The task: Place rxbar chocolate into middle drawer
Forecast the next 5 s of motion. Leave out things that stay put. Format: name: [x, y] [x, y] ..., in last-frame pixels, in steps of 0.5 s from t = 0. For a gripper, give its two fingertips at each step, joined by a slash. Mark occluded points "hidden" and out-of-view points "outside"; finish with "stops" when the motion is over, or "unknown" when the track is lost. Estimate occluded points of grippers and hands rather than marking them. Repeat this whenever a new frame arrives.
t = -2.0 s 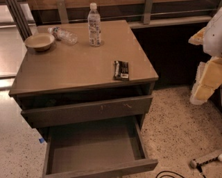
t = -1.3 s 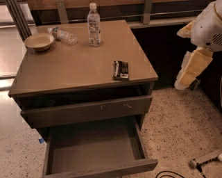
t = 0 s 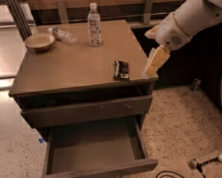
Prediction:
robot gripper: [146, 76]/[145, 34] [136, 77]/[135, 37] [128, 80]/[126, 41] [125, 81]/[123, 46] [124, 81]/[122, 48] [122, 81]/[121, 48] [119, 81]/[119, 50] [118, 82]/[118, 54] [119, 83]/[119, 58] [121, 82]/[121, 58] [121, 79]/[122, 63]

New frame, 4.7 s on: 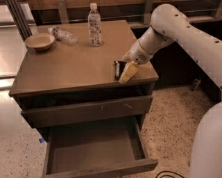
black chocolate RXBAR: [122, 71] [121, 71] [119, 71] [122, 78] [128, 93] [128, 110] [128, 113] [122, 124] [119, 135] [116, 140] [114, 145]
robot gripper: [122, 82]/[122, 59] [121, 79]/[121, 63] [119, 78]/[119, 62] [123, 86]/[121, 67] [131, 103]/[126, 80] [131, 121]/[126, 98] [130, 123]/[125, 100] [124, 133]/[119, 113] [120, 143]/[117, 124] [117, 148]/[114, 129] [114, 153]/[112, 135]

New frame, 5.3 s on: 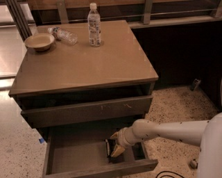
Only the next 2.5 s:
robot gripper: [112, 156]/[111, 138] [112, 156]/[110, 138] [112, 156]/[110, 138] [111, 155]/[110, 138] [110, 153]/[111, 135] [113, 158]/[112, 129]

